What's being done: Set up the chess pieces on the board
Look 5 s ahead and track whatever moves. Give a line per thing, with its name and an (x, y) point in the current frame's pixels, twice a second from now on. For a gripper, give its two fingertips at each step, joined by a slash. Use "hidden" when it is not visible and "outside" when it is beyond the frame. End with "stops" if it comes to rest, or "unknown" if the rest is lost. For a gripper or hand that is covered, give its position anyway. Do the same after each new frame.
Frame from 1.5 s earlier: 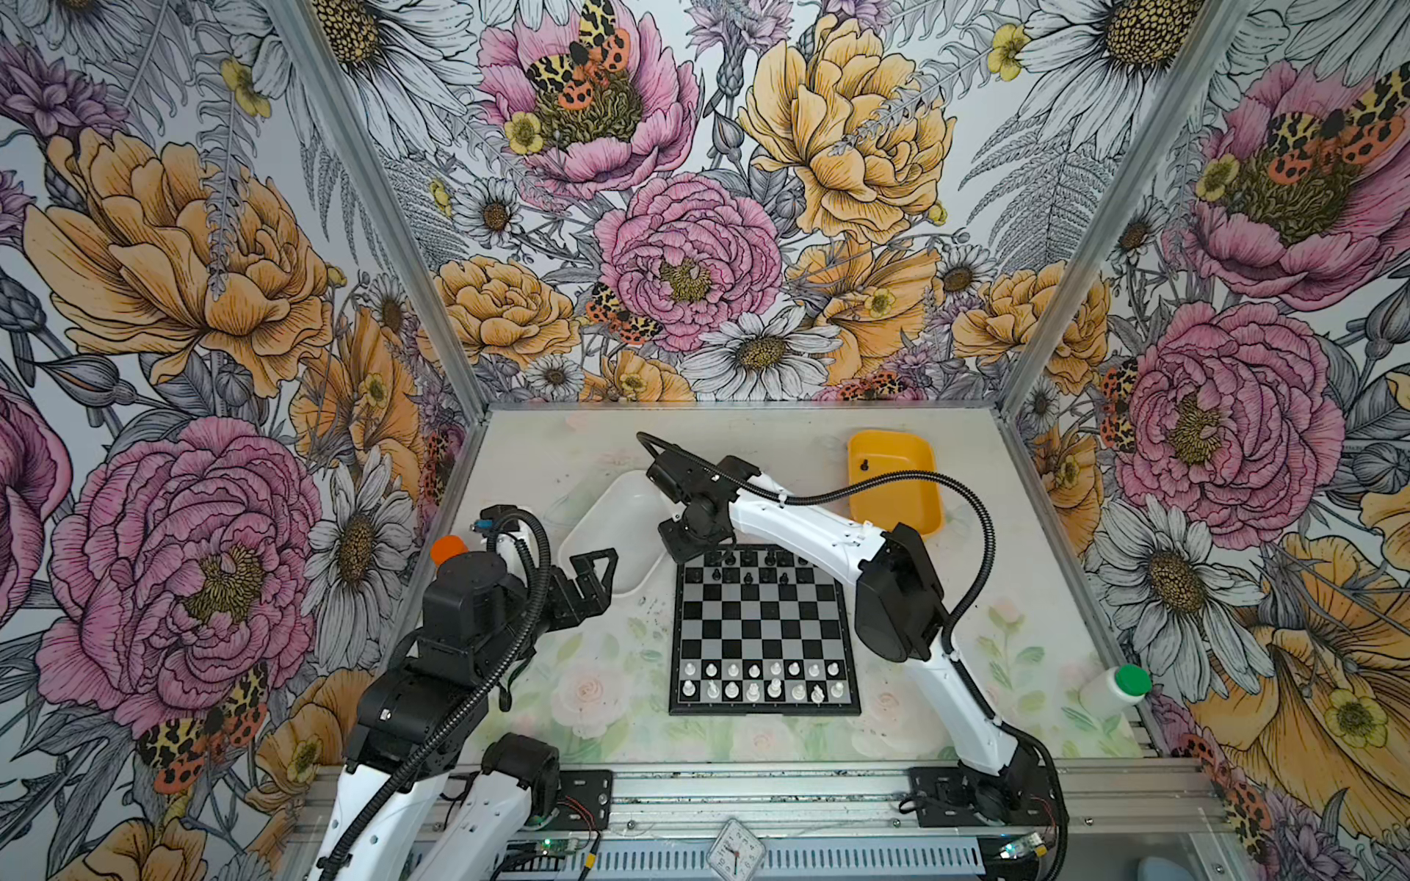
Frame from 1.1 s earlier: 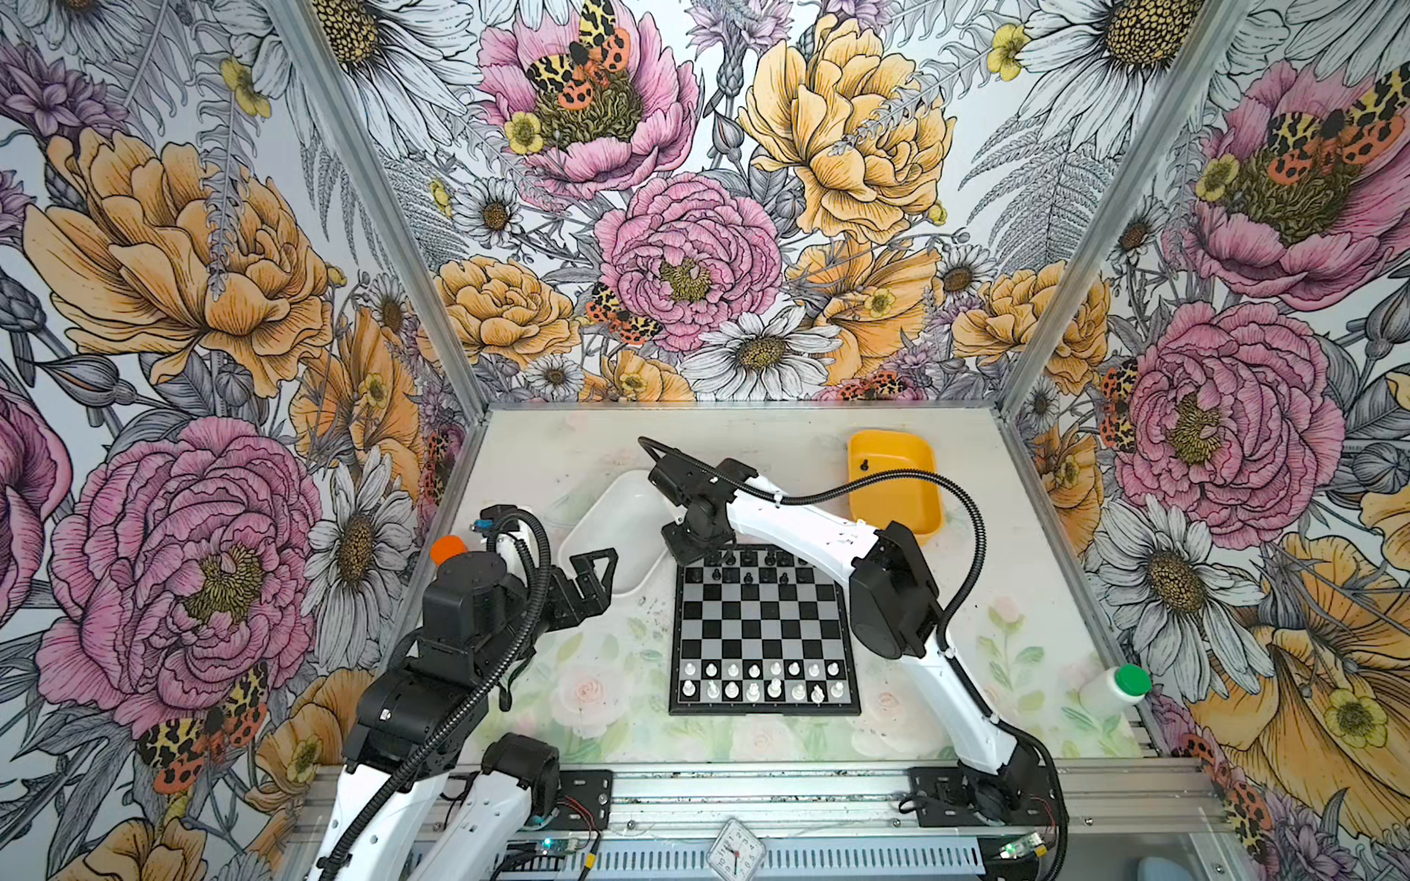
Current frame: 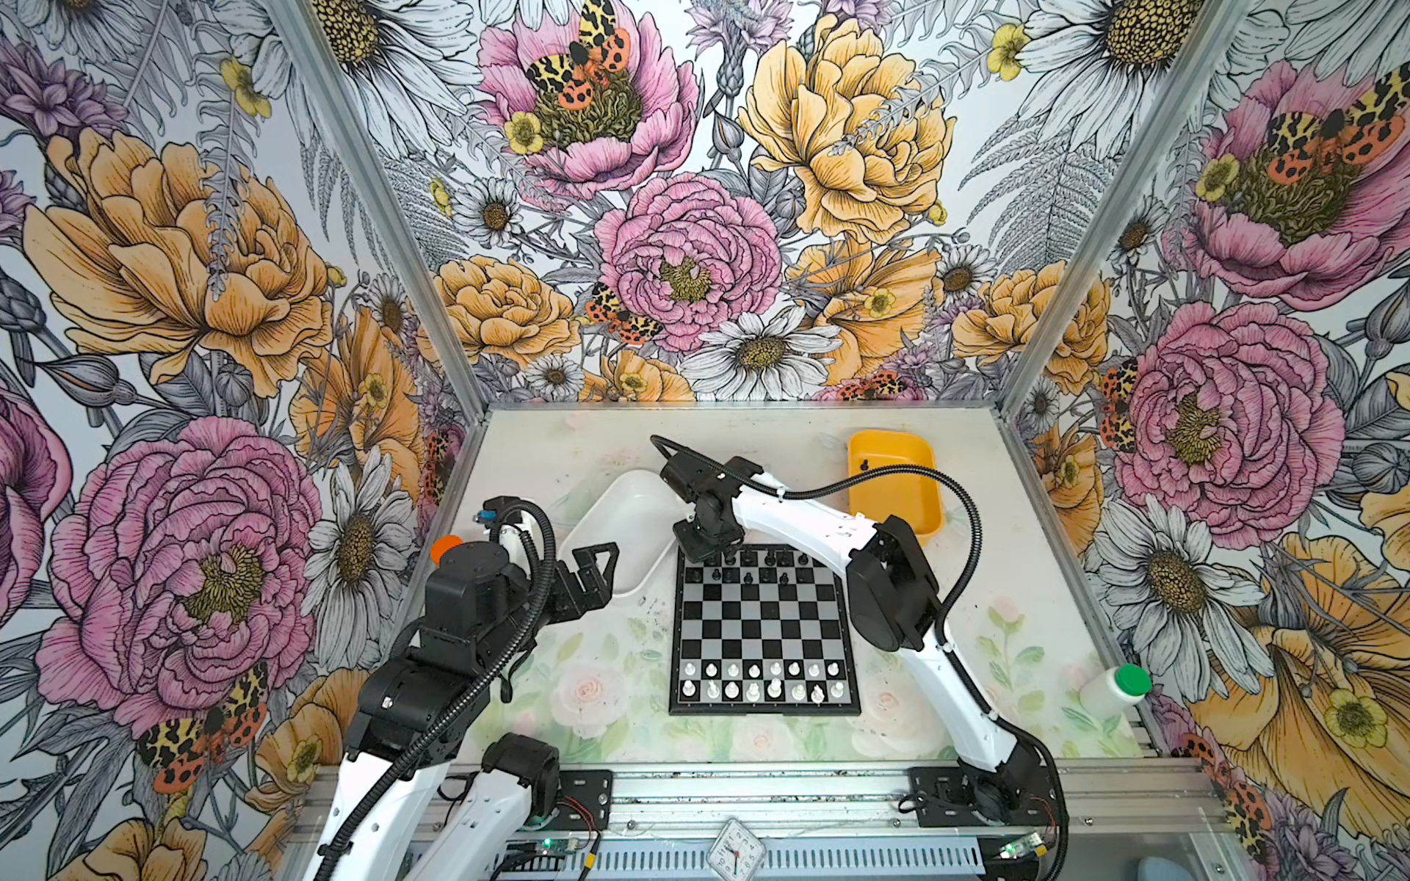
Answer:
robot's left gripper: (560, 563)/(617, 549) (560, 562)/(617, 548) (559, 562)/(617, 549) (559, 562)/(616, 549) (589, 488)/(647, 479) (704, 414)/(754, 413) (753, 423)/(800, 423) stops
robot's right gripper: (698, 551)/(703, 549) (697, 552)/(702, 550) (691, 552)/(697, 549) (684, 554)/(703, 545) (719, 444)/(746, 439) (843, 414)/(863, 416) (870, 446)/(887, 448) (867, 451)/(882, 453) (862, 452)/(876, 453) stops

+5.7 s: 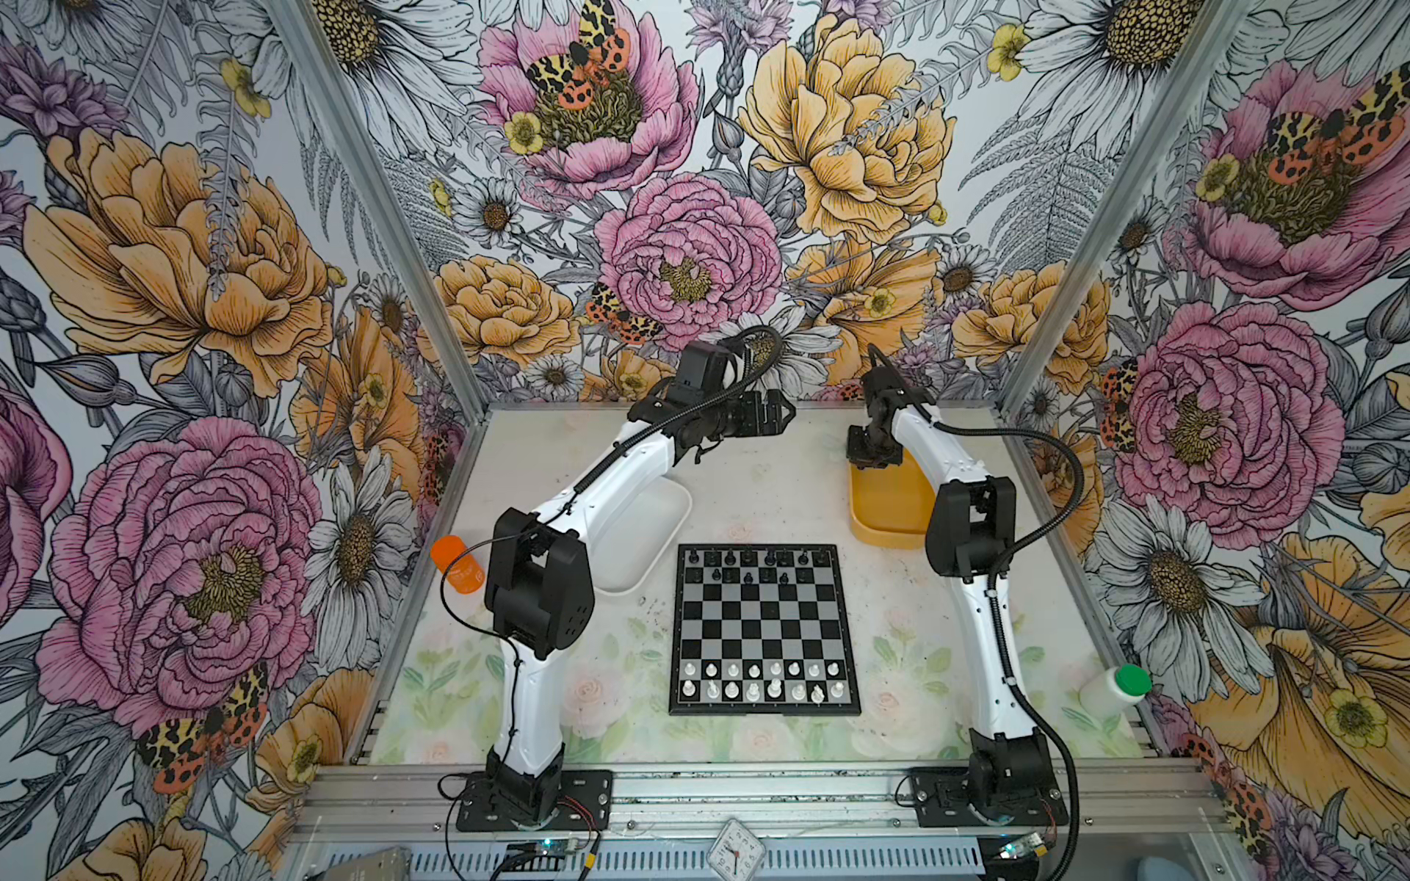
black chess pawn: (864, 465) hidden hidden hidden hidden hidden hidden hidden hidden (822, 575) (822, 575)
robot's left gripper: (748, 416)/(794, 412) (747, 416)/(792, 411) (747, 419)/(792, 414) (725, 439)/(770, 433) (695, 445)/(743, 441) (659, 477)/(712, 474) (628, 505)/(685, 499) (619, 513)/(677, 507) stops
robot's right gripper: (859, 462)/(867, 463) (860, 461)/(866, 461) (865, 463)/(870, 464) (875, 464)/(879, 464) (867, 467)/(872, 467) (872, 522)/(878, 522) (854, 557)/(859, 556) (832, 569)/(837, 569) (824, 571)/(829, 571) stops

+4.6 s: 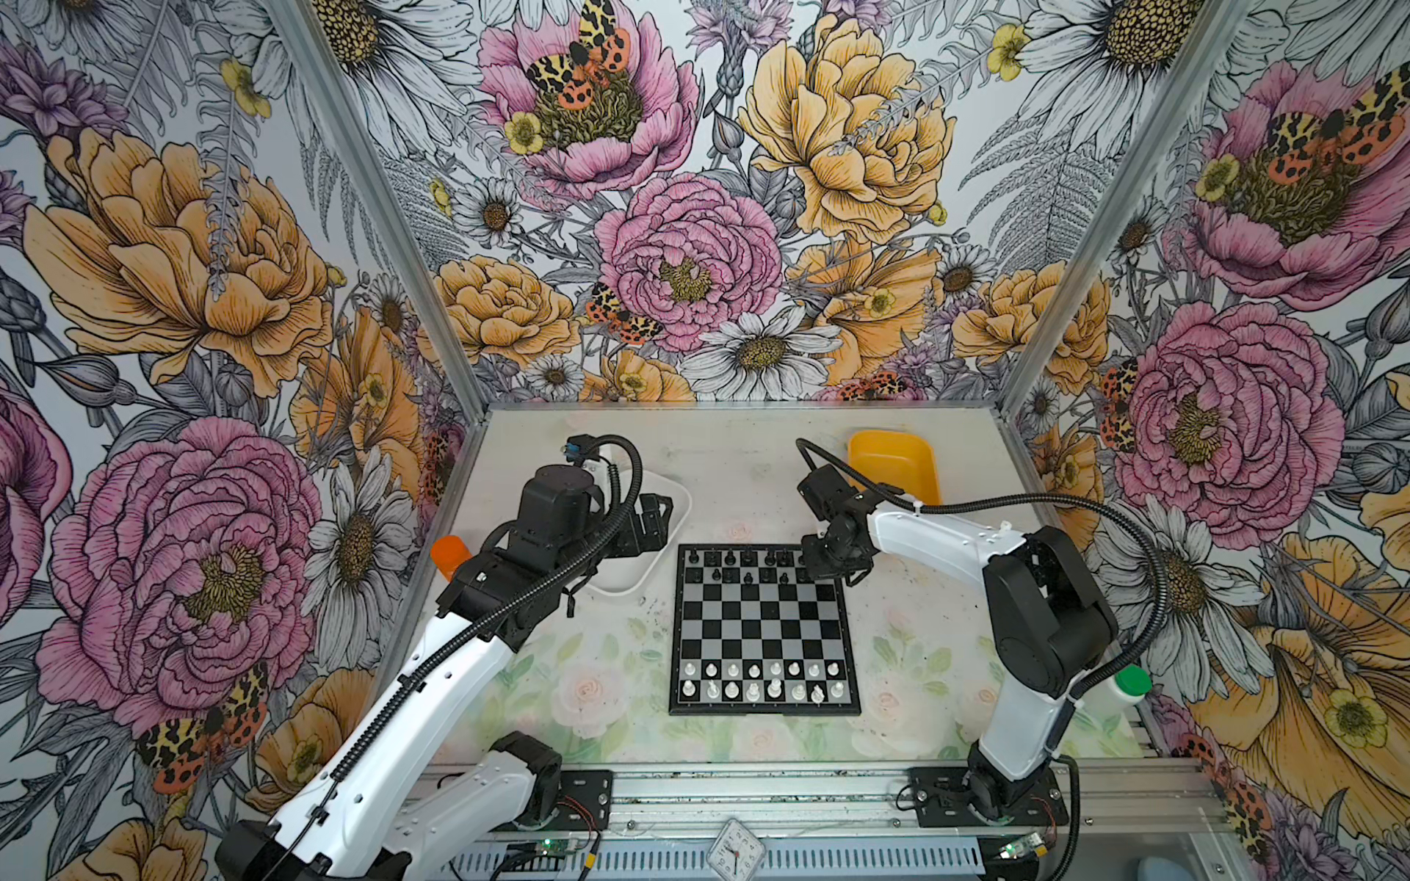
robot's left gripper: (612, 510)/(670, 504) (610, 510)/(668, 504) (606, 507)/(664, 500) (519, 511)/(582, 494) (479, 541)/(541, 519) (501, 538)/(559, 519) (508, 529)/(564, 513) (519, 521)/(575, 510) stops
robot's right gripper: (821, 570)/(826, 570) (816, 572)/(828, 570) (813, 548)/(837, 546) (876, 474)/(945, 472) (941, 550)/(1012, 551) (936, 525)/(1005, 530) (931, 531)/(993, 539) (920, 514)/(977, 519) stops

